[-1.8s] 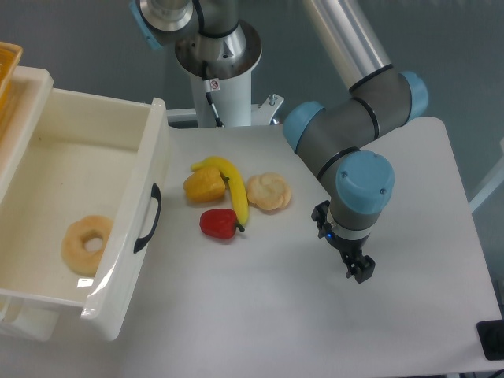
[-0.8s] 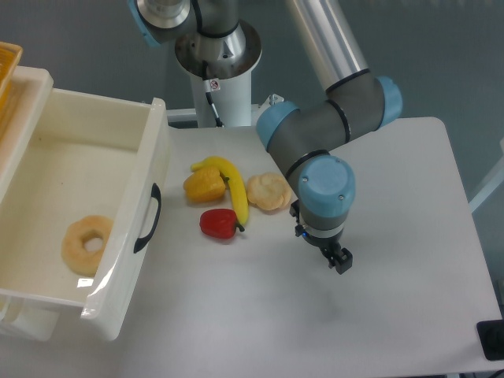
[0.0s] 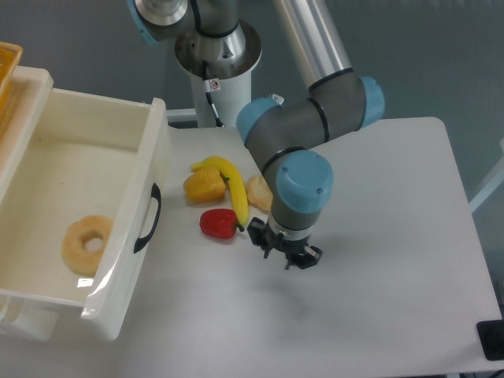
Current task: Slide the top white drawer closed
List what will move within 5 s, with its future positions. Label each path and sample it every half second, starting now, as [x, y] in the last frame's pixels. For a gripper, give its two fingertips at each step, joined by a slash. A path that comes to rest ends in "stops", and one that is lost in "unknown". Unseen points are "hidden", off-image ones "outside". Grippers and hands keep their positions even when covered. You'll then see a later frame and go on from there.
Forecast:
white drawer with black handle: [77, 209] [77, 209] [77, 209] [77, 209] [77, 209] [75, 208] [70, 207] [65, 205] stops
tan ring donut: [88, 245] [88, 245] [88, 245] [88, 245] [88, 245] [85, 244] [78, 242] [71, 241] [68, 240] stops
gripper: [285, 264]/[268, 256] [228, 251]/[228, 251] [186, 229]/[186, 229] [174, 217]/[174, 217] [168, 215]/[168, 215] [157, 210]/[157, 210] [144, 206]/[144, 206] [146, 208]/[146, 208] [159, 219]/[159, 219] [145, 216]/[145, 216] [138, 214]/[138, 214]

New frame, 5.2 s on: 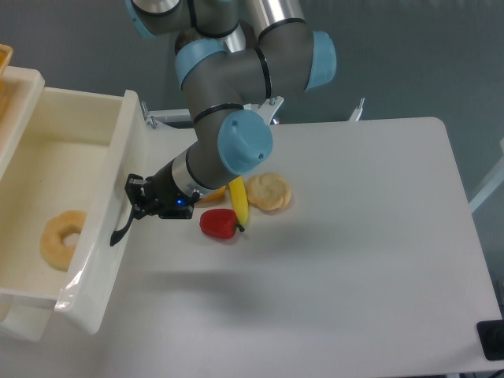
white drawer with black handle: [61, 205] [55, 203] [47, 202] [37, 200] [28, 198] [19, 197] [16, 196] stops
tan ring donut: [66, 239] [61, 238] [50, 236] [33, 234] [14, 232] hidden hidden hidden hidden hidden hidden
gripper: [136, 213]/[136, 213] [128, 209]/[128, 209] [117, 207]/[117, 207] [99, 205]/[99, 205] [85, 200]/[85, 200] [65, 199]/[65, 199] [56, 195]/[56, 195] [55, 195]/[55, 195] [111, 219]/[94, 212] [252, 240]/[206, 227] [355, 242]/[308, 222]

